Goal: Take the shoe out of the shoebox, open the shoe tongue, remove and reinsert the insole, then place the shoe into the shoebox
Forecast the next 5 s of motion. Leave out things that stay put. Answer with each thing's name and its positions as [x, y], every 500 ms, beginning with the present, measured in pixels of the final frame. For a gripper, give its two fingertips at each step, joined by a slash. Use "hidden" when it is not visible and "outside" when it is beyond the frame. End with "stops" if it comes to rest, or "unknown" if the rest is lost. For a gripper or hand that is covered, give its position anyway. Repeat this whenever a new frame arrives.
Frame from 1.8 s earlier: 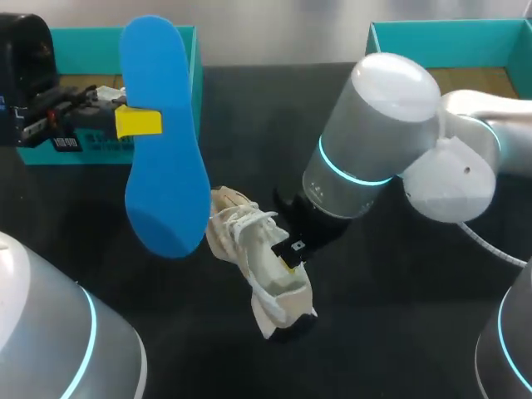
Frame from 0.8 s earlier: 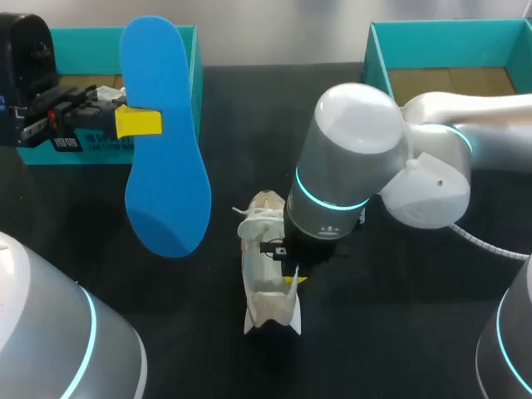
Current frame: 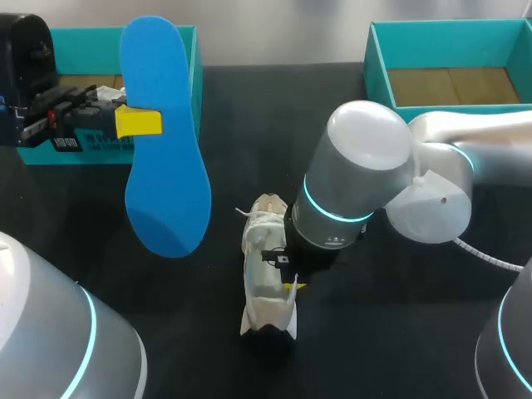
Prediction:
blue and black insole: [164, 140] [164, 140] [164, 140] [164, 140] [164, 140] [164, 140] [164, 130] [170, 116] [179, 101] [187, 86] [197, 91]
robot's left gripper: [161, 126]/[160, 127] [161, 126]/[160, 127] [161, 126]/[160, 127] [161, 126]/[160, 127] [161, 126]/[160, 127] [161, 126]/[160, 128] [161, 113]/[160, 114] [168, 94]/[167, 95] [183, 80]/[182, 82] [188, 84]/[187, 87] [188, 89]/[188, 93]
robot's right gripper: [288, 291]/[290, 291] [290, 289]/[292, 289] [292, 291]/[294, 291] [273, 283]/[306, 287] [282, 258]/[326, 272] [299, 243]/[339, 262] [313, 228]/[348, 253] [319, 224]/[351, 252] [326, 217]/[354, 249] [332, 204]/[358, 240] [346, 195]/[367, 233]

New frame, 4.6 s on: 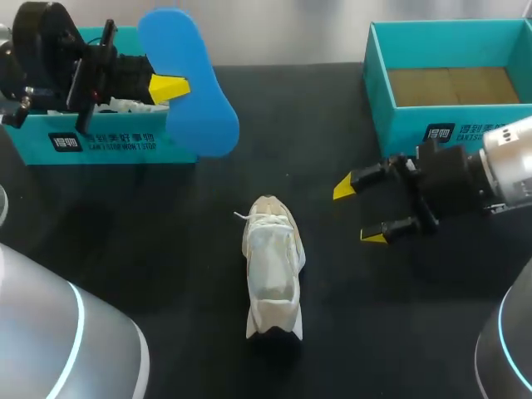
blue and black insole: [189, 83] [199, 92] [209, 102] [216, 114] [239, 145] [239, 144] [247, 147] [255, 149] [261, 149] stops
robot's left gripper: [188, 86]/[187, 89] [188, 90]/[187, 94] [213, 106]/[213, 110] [216, 115]/[217, 118] [241, 157]/[241, 159] [240, 158]/[240, 161] [249, 168]/[249, 170] [259, 166]/[259, 167] [267, 168]/[267, 169] stops
robot's right gripper: [334, 202]/[359, 238] [346, 195]/[367, 233] [347, 159]/[359, 200] [340, 143]/[347, 187] [337, 127]/[345, 172] [329, 122]/[336, 167] [300, 117]/[311, 158] [280, 126]/[289, 163] [276, 133]/[285, 167] [271, 146]/[276, 161] [270, 147]/[272, 154]

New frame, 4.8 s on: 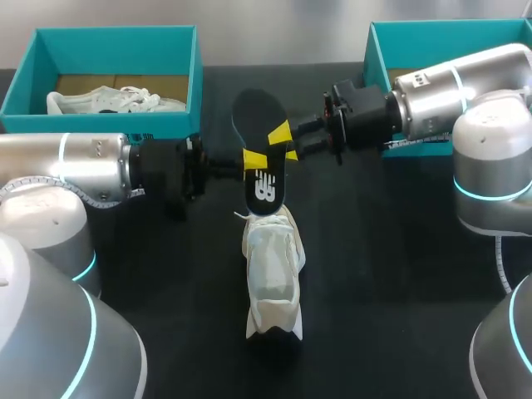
blue and black insole: [261, 150] [263, 147] [265, 149] [266, 160] [266, 167] stops
robot's left gripper: [266, 169]/[265, 170] [268, 168]/[268, 170] [269, 164]/[268, 172] [244, 143]/[234, 178] [226, 126]/[205, 161] [238, 114]/[210, 149] [269, 90]/[226, 119] [294, 96]/[243, 115] [294, 93]/[241, 106] [290, 83]/[237, 99] [251, 95]/[205, 120]
robot's right gripper: [269, 147]/[272, 157] [270, 147]/[270, 149] [271, 146]/[271, 148] [275, 162]/[276, 164] [271, 169]/[272, 171] stops

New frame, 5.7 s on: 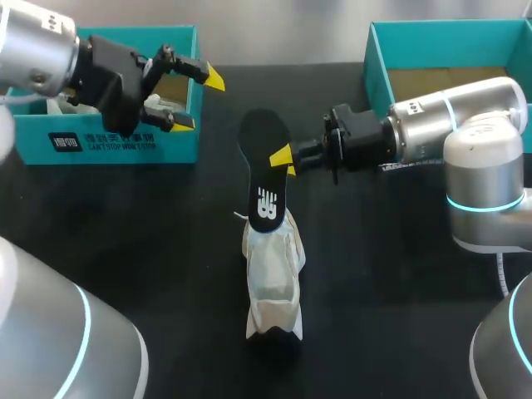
robot's left gripper: [221, 93]/[194, 128] [214, 93]/[195, 130] [199, 115]/[195, 150] [201, 129]/[201, 164] [214, 126]/[213, 162] [220, 130]/[218, 165] [237, 133]/[234, 166] [245, 133]/[241, 165] [258, 141]/[256, 158] [265, 144]/[263, 156] [266, 146]/[265, 156]

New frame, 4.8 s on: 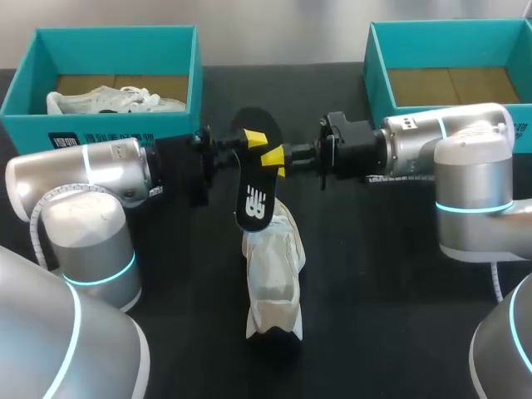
blue and black insole: [255, 167] [255, 167] [249, 172] [237, 182] [230, 192] [221, 205] [207, 223] [213, 235] [212, 268] [214, 293] [219, 308]
robot's left gripper: [265, 145]/[264, 156] [267, 149]/[267, 151] [262, 147]/[261, 150] [249, 163]/[249, 166] [239, 163]/[239, 166] [242, 185]/[242, 188] [232, 197]/[232, 200] [243, 216]/[242, 220] [244, 259]/[244, 264] [248, 269]/[248, 274] [251, 301]/[251, 305]
robot's right gripper: [262, 168]/[262, 170] [261, 169]/[262, 170] [271, 165]/[274, 184] [299, 173]/[307, 194] [303, 174]/[313, 193] [322, 213]/[334, 208] [315, 230]/[330, 207] [329, 263]/[332, 223] [323, 299]/[328, 255] [321, 301]/[324, 256] [316, 311]/[319, 265]

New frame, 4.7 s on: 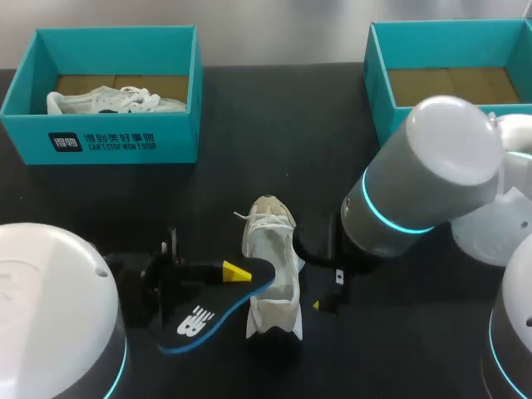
blue and black insole: [215, 303] [221, 312] [226, 321] [231, 328] [234, 327] [242, 323] [250, 320] [257, 317] [261, 319] [261, 315] [259, 309]
robot's left gripper: [249, 283]/[249, 288] [252, 304]/[252, 308] [256, 311]/[257, 315] [260, 309]/[260, 313] [263, 307]/[263, 311] [271, 305]/[271, 309] [278, 306]/[278, 310] [283, 305]/[283, 309] [286, 306]/[286, 310] [286, 303]/[286, 307] [281, 298]/[281, 302]
robot's right gripper: [320, 308]/[322, 261] [316, 310]/[319, 265] [314, 306]/[316, 263] [307, 305]/[306, 262] [309, 308]/[305, 265] stops

